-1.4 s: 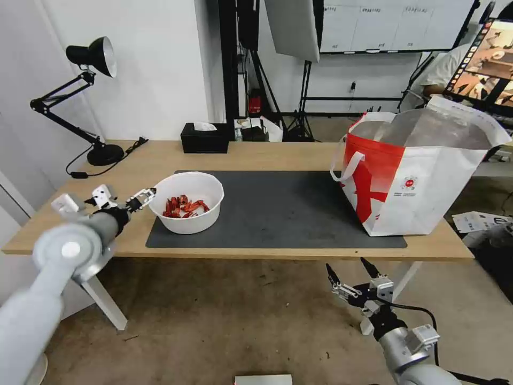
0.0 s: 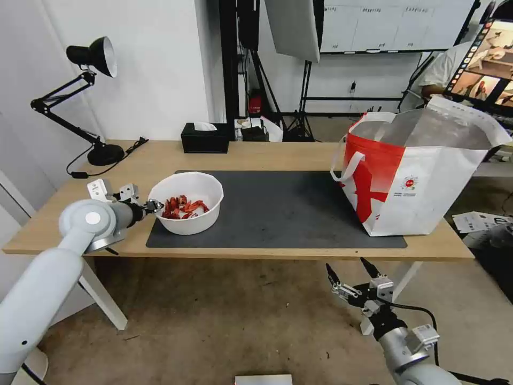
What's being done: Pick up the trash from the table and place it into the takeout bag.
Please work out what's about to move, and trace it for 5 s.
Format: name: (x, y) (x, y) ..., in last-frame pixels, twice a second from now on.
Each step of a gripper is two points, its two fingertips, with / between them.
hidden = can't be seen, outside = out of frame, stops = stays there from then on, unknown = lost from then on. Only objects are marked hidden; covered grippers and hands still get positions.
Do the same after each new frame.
white bowl with red shells: (186, 203) (192, 188) (196, 170) (230, 152) (285, 126) (340, 100) (371, 94) (381, 98) (375, 95) (376, 98) (396, 106)
robot's left gripper: (156, 207)/(162, 204) (163, 198)/(163, 198) (160, 151)/(160, 151) (194, 139)/(194, 139) (263, 89)/(263, 89) (300, 80)/(300, 80) (338, 67)/(338, 67) (346, 82)/(346, 82) (337, 70)/(337, 70) (342, 68)/(343, 68) (370, 72)/(370, 72)

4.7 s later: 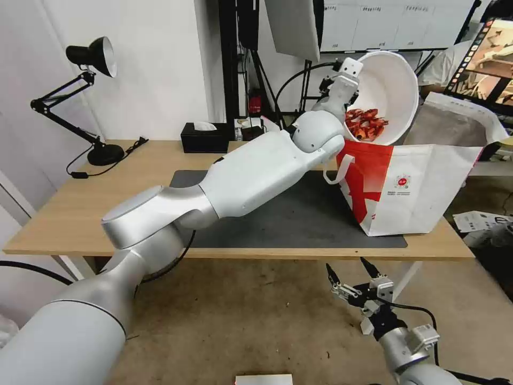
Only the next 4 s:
white bowl with red shells: (377, 99) (408, 111) (416, 132) (411, 151) (406, 170) stops
robot's left gripper: (348, 71)/(348, 71) (379, 78)/(379, 78) (389, 98)/(390, 98) (379, 102)/(396, 116) (334, 99)/(367, 120) (221, 143)/(256, 157) (144, 223)/(184, 227) (141, 256)/(182, 255) (143, 257)/(183, 255)

